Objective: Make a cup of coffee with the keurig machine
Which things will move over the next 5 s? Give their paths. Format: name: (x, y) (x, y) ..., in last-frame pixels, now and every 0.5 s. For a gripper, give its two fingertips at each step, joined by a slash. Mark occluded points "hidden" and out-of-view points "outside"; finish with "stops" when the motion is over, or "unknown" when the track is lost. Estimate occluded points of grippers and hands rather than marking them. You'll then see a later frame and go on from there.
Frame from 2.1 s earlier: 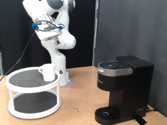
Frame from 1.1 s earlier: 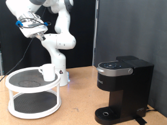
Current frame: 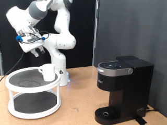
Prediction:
white mug: (48, 72) (48, 72) (48, 72) (48, 72) (48, 72) (48, 72) (48, 72) (48, 72) (48, 72) (49, 70) (51, 66)
gripper: (42, 54)/(39, 56) (43, 54)/(37, 57) (44, 57)/(38, 60) (43, 63)/(38, 66) (44, 66)/(39, 70) (45, 67)/(41, 71) (45, 67)/(41, 71) (45, 66)/(40, 70) (43, 68)/(41, 69) (42, 69)/(42, 69) (42, 63)/(42, 63)

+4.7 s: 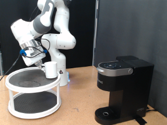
white mug: (50, 70) (52, 63) (53, 57) (64, 60) (74, 63) (77, 65) (77, 72) (82, 81) (86, 91) (94, 94) (99, 96)
gripper: (42, 68)/(42, 68) (41, 58)/(41, 58) (45, 56)/(45, 56) (55, 58)/(55, 58) (65, 62)/(65, 62) (67, 63)/(67, 63) (68, 69)/(68, 69) (70, 80)/(70, 80) (77, 86)/(77, 86) (85, 89)/(85, 89) (89, 92)/(89, 92)

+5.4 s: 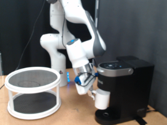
white mug: (102, 99) (103, 101) (104, 103) (106, 105) stops
gripper: (91, 94)/(91, 94) (93, 96)/(93, 96) (94, 99)/(94, 99) (98, 99)/(98, 99) (98, 96)/(96, 100) (94, 87)/(91, 94) (88, 81)/(86, 88) (89, 73)/(90, 79) (92, 62)/(93, 67) (95, 48)/(95, 52) (96, 41)/(96, 44)

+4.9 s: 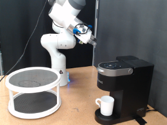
gripper: (96, 41)/(96, 45) (93, 37)/(92, 39) (89, 39)/(91, 41) (94, 39)/(98, 41) (104, 40)/(111, 42) (109, 45)/(117, 47) (105, 53)/(112, 57) (110, 58)/(111, 59) (111, 59)/(111, 59) (111, 63)/(111, 63) (110, 64)/(110, 64)

